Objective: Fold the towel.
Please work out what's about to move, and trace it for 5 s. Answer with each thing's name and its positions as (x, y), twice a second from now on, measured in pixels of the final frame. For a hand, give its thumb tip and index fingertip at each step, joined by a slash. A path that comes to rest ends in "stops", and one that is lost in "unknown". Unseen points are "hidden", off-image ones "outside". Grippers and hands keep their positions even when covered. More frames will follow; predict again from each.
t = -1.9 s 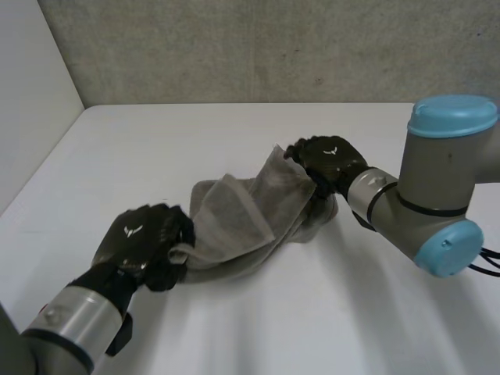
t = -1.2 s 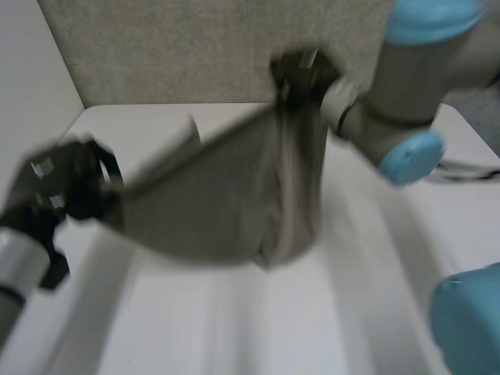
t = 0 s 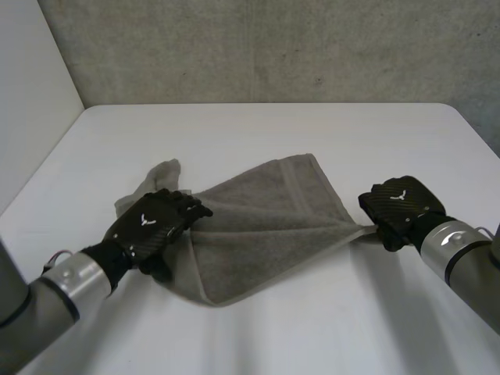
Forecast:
gray towel: (248, 228) (251, 228) (255, 209) (258, 213) (260, 223) (263, 234) (250, 55) (254, 142) (259, 190) (277, 223) (273, 211)
left robot hand: (167, 278)/(210, 213) (172, 236)/(206, 195) (168, 180)/(185, 156) (143, 160)/(156, 140) (115, 150)/(126, 132) (86, 140)/(96, 124) outside (130, 183)/(141, 171) (92, 218)/(100, 206) (100, 231)/(109, 211) (136, 200)/(145, 154)
right robot hand: (384, 239)/(367, 216) (386, 250)/(367, 226) (390, 199)/(373, 174) (404, 179)/(385, 156) (420, 172)/(397, 152) (436, 164)/(410, 147) outside (370, 209)/(352, 189) (428, 230)/(405, 206) (451, 226)/(427, 201) (421, 194)/(399, 154)

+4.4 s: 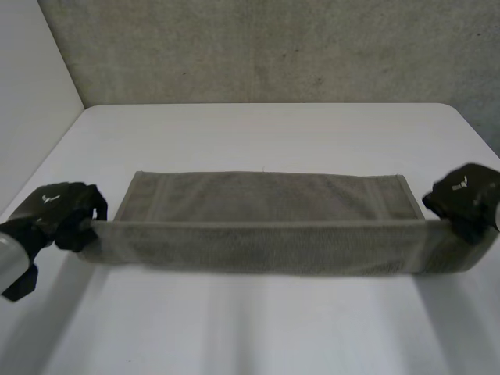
gray towel: (277, 226) (274, 214) (272, 206) (272, 206) (292, 209) (309, 212) (294, 217) (286, 220) (283, 217) (273, 227) (273, 227)
left robot hand: (93, 237)/(102, 222) (129, 206)/(138, 166) (143, 191)/(152, 129) (139, 193)/(139, 121) (139, 189)/(132, 113) (138, 188)/(130, 111) (152, 192)/(147, 113) (199, 200)/(205, 117) (184, 135)/(181, 34) (182, 131)/(174, 32) (222, 189)/(226, 103)
right robot hand: (457, 232)/(432, 210) (427, 200)/(405, 163) (418, 193)/(396, 138) (422, 227)/(405, 174) (447, 241)/(435, 206) (371, 202)/(354, 172) (291, 206)/(267, 166) (366, 272)/(347, 218) (287, 203)/(267, 183) (281, 214)/(245, 144) (305, 214)/(280, 145)

